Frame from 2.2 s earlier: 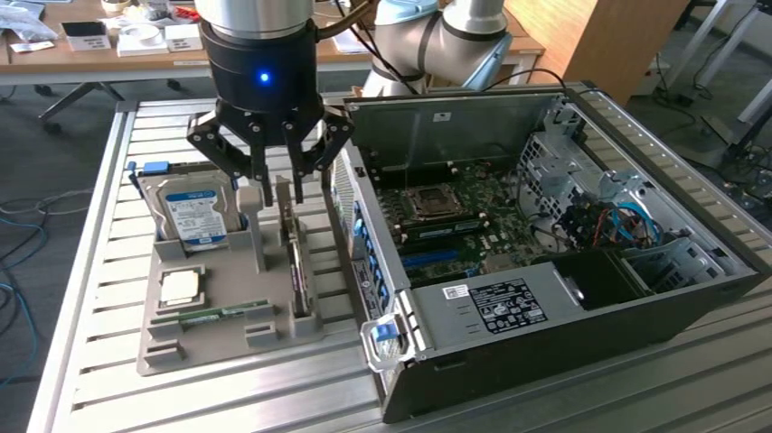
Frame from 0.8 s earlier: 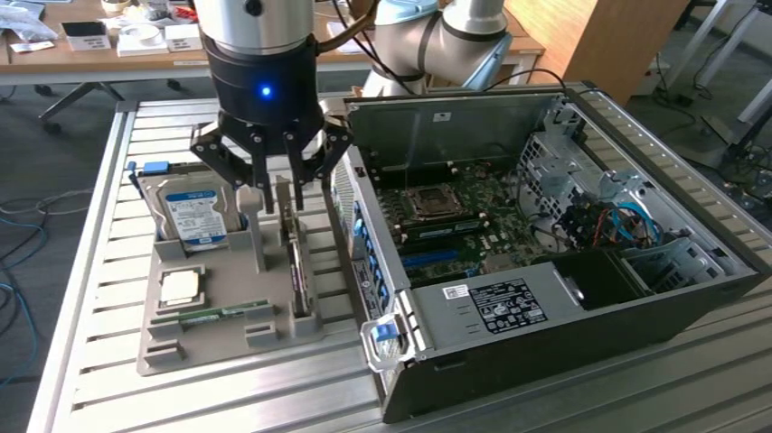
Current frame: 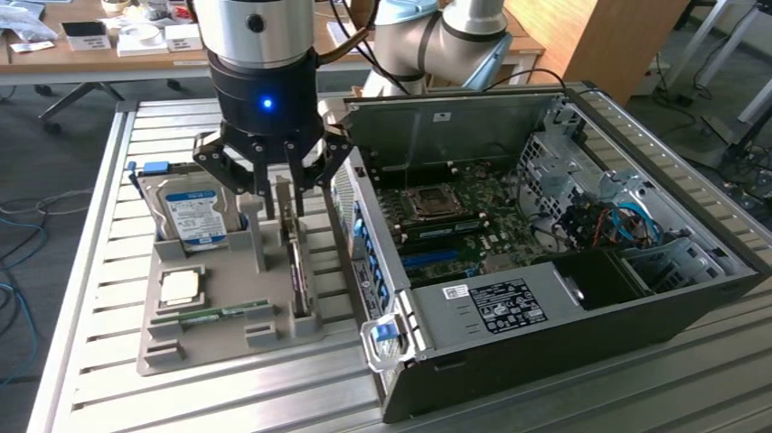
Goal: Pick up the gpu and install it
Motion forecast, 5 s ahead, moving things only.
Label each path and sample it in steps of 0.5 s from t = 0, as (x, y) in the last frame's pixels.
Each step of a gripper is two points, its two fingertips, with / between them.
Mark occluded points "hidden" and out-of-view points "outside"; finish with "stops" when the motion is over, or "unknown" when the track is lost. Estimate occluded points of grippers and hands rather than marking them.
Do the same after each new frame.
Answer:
black two-finger gripper: (271, 219)/(300, 215) (271, 219)/(300, 215) (271, 221)/(300, 218) (271, 224)/(300, 221) (272, 227)/(301, 224) (272, 229)/(301, 227) (272, 232)/(301, 230) (274, 236)/(302, 233) (274, 239)/(302, 236) stops

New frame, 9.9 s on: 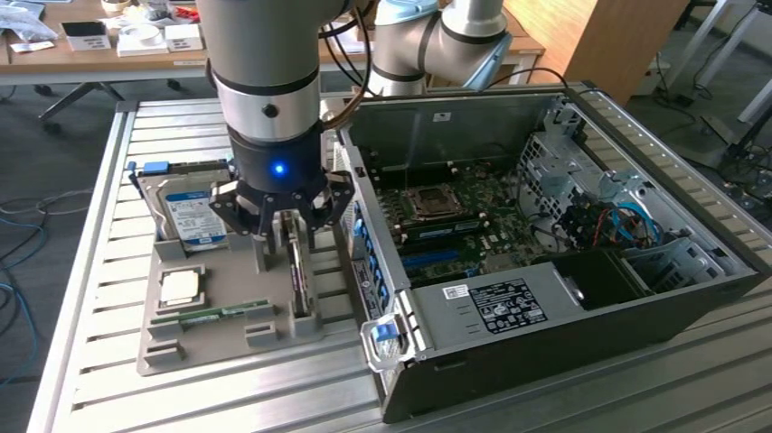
black two-finger gripper: (273, 253)/(312, 249) (273, 253)/(312, 250) (273, 254)/(312, 250) (273, 255)/(312, 251) (273, 257)/(312, 252) (274, 259)/(313, 255) (275, 264)/(313, 259) stops

